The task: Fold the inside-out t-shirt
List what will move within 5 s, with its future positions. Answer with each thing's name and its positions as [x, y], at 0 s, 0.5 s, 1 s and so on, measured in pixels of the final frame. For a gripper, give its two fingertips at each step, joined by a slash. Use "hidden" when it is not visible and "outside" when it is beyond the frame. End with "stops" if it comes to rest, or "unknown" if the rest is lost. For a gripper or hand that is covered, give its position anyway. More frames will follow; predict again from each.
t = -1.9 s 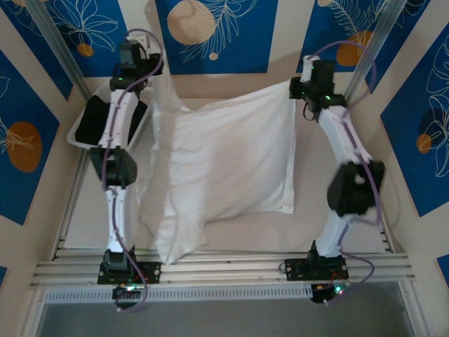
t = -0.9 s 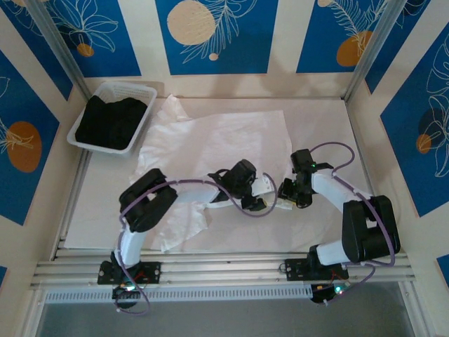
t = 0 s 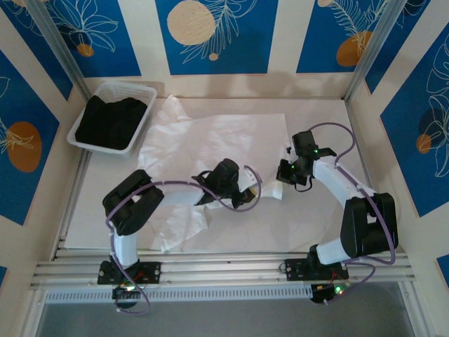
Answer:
robot's left gripper: [255, 195]/[255, 195] [244, 181]/[244, 181] [243, 182]/[243, 182] [243, 182]/[243, 182] [245, 181]/[245, 181] [247, 179]/[247, 179] [247, 180]/[247, 180] [247, 180]/[247, 180] [247, 180]/[247, 180] [248, 181]/[248, 181] [252, 180]/[254, 181]
robot's right gripper: [280, 178]/[280, 178] [277, 169]/[278, 169] [263, 181]/[272, 183] [266, 184]/[268, 185] [276, 171]/[276, 171] [271, 165]/[272, 166] [278, 171]/[286, 174] [272, 177]/[280, 179] [276, 175]/[281, 176] [279, 167]/[280, 167] [282, 164]/[282, 164]

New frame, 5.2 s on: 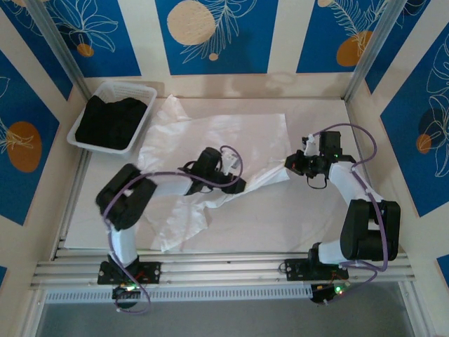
white t-shirt: [206, 164] [205, 162] [204, 160] [202, 159] [196, 163] [194, 150] [195, 126] [201, 137] [212, 174] [218, 169] [217, 166]
robot's left gripper: [239, 182]/[247, 185] [168, 222]/[182, 221] [157, 243]/[166, 242] [163, 183]/[163, 183] [62, 99]/[62, 99] [118, 69]/[118, 69] [113, 65]/[113, 65] [40, 80]/[40, 80] [139, 58]/[139, 58] [172, 96]/[184, 93] [174, 153]/[188, 150]
robot's right gripper: [285, 164]/[285, 164] [284, 162]/[285, 162] [285, 161]/[285, 161] [291, 150]/[291, 150] [339, 111]/[339, 111] [322, 91]/[323, 91] [330, 86]/[330, 86] [381, 103]/[382, 103] [333, 77]/[334, 77] [292, 105]/[302, 107] [302, 174]/[314, 179]

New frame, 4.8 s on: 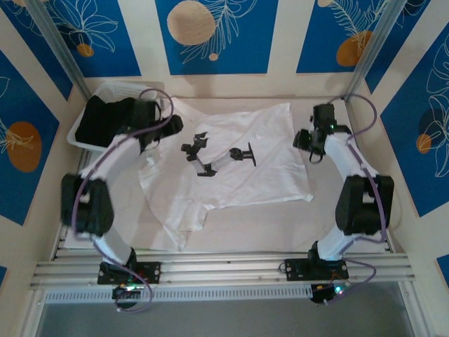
white t-shirt: [217, 166] [217, 166] [217, 166] [217, 166] [217, 166] [216, 165] [216, 147] [211, 156] [240, 161] [193, 107] [205, 153]
robot's left gripper: [167, 128]/[180, 123] [180, 183]/[193, 181] [177, 200]/[190, 199] [176, 230]/[189, 232] [180, 237]/[188, 239] [179, 233]/[179, 233] [137, 152]/[137, 152] [88, 73]/[88, 73] [125, 65]/[125, 65] [84, 74]/[84, 74] [66, 43]/[66, 43]
robot's right gripper: [299, 143]/[310, 146] [305, 194]/[315, 201] [305, 195]/[310, 199] [303, 190]/[304, 190] [304, 186]/[304, 186] [304, 183]/[304, 183] [325, 132]/[326, 132] [369, 107]/[369, 107] [332, 89]/[333, 89] [354, 95]/[355, 95] [378, 94]/[379, 94]

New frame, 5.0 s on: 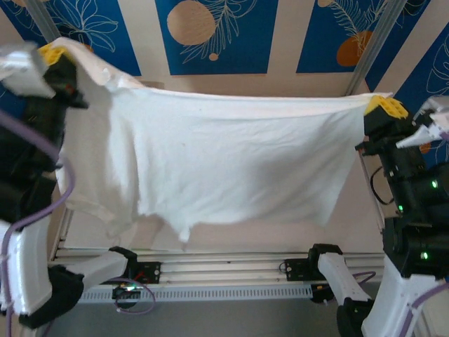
white t-shirt: [205, 153] [234, 171] [220, 171] [220, 171] [222, 171] [225, 170] stops
robot's left gripper: [63, 43]/[64, 43] [162, 76]/[162, 76] [172, 110]/[187, 110] [159, 159]/[174, 155] [159, 153]/[176, 148] [161, 152]/[178, 147] [158, 157]/[174, 152] [165, 162]/[182, 159] [169, 170]/[186, 167] [171, 189]/[188, 187] [167, 231]/[183, 231]
robot's right gripper: [378, 94]/[379, 94] [314, 95]/[316, 95] [296, 121]/[305, 124] [291, 185]/[301, 190] [284, 186]/[293, 191] [298, 182]/[305, 188] [296, 175]/[304, 181] [305, 195]/[315, 204] [314, 211]/[323, 220] [316, 209]/[318, 210] [314, 200]/[314, 200]

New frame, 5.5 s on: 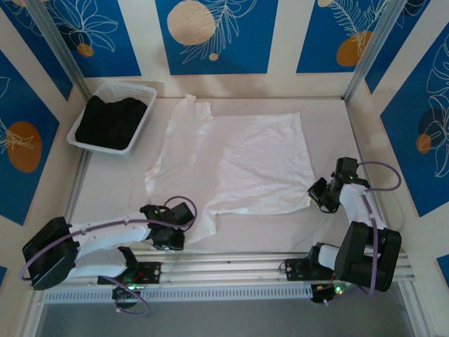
white t-shirt: [228, 169] [228, 159] [227, 150] [227, 148] [227, 145] [227, 145] [232, 152] [234, 158] stops
robot's left gripper: [171, 246]/[179, 246] [172, 222]/[172, 222] [160, 169]/[160, 169] [160, 157]/[160, 157] [165, 133]/[168, 132] [159, 160]/[172, 154] [159, 181]/[172, 176] [161, 178]/[172, 173] [161, 184]/[170, 178] stops
robot's right gripper: [312, 196]/[312, 197] [315, 192]/[315, 192] [315, 172]/[315, 172] [309, 162]/[309, 163] [302, 147]/[307, 151] [285, 156]/[294, 160] [298, 179]/[307, 183] [224, 166]/[236, 159] [196, 176]/[204, 166] [198, 170]/[203, 163] [210, 146]/[212, 145]

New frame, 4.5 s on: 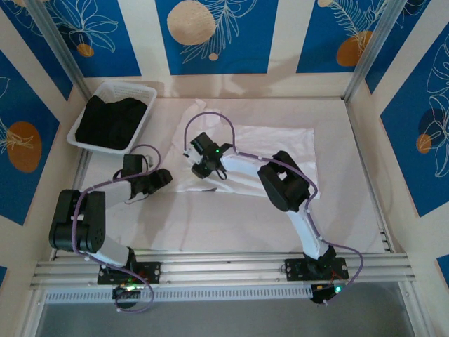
white t-shirt: [234, 157] [234, 158] [234, 158] [237, 165] [239, 172] [242, 179] stops
robot's left gripper: [161, 183]/[170, 178] [161, 183]/[170, 178] [159, 185]/[168, 180] [166, 179]/[177, 174] [172, 208]/[184, 205] [165, 158]/[176, 154] [180, 149]/[180, 149] [197, 148]/[199, 149] [187, 153]/[198, 156] [174, 138]/[184, 135] [177, 130]/[187, 128]
robot's right gripper: [198, 170]/[204, 163] [210, 146]/[211, 146] [235, 155]/[244, 153] [276, 178]/[286, 180] [290, 192]/[299, 195] [263, 169]/[273, 170] [257, 171]/[267, 172] stops

